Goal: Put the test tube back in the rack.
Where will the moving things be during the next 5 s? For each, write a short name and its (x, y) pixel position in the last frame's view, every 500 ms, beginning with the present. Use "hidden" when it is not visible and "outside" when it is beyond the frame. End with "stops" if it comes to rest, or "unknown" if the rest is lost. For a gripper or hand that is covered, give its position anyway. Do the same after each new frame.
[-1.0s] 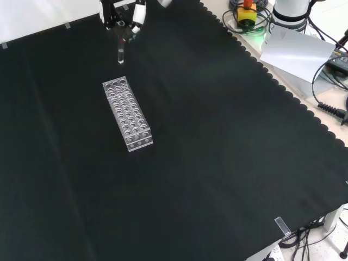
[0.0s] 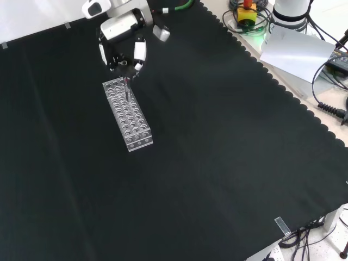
clear test tube: (126, 82) (122, 90) (122, 93) (123, 97) (124, 100) (125, 103) (126, 107) (126, 110) (125, 110) (125, 111) (125, 113)
robot's hand: (125, 75) (120, 84) (120, 87) (120, 90) (122, 92) (122, 95) (123, 100) (126, 106) (128, 109) (124, 107) (125, 107)

